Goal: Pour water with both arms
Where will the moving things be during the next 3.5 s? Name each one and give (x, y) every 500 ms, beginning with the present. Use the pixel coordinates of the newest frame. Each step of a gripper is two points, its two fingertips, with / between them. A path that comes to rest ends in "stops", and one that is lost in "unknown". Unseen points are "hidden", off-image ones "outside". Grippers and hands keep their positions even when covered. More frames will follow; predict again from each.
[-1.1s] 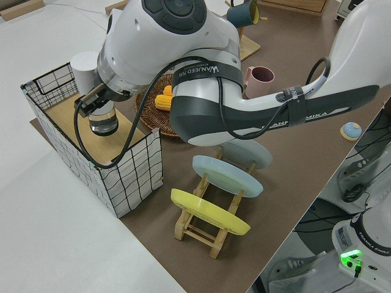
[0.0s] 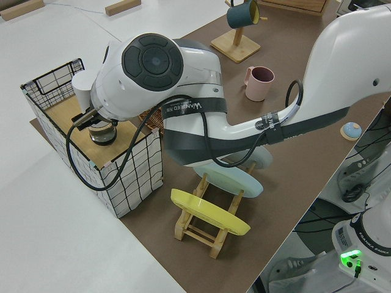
robot's left gripper: (107, 108)/(85, 122) (109, 107)/(83, 123) (111, 104)/(78, 125) (116, 102)/(85, 125) (132, 104)/(101, 128) (170, 74)/(146, 98) (213, 43)/(193, 60) (246, 27)/(228, 43)

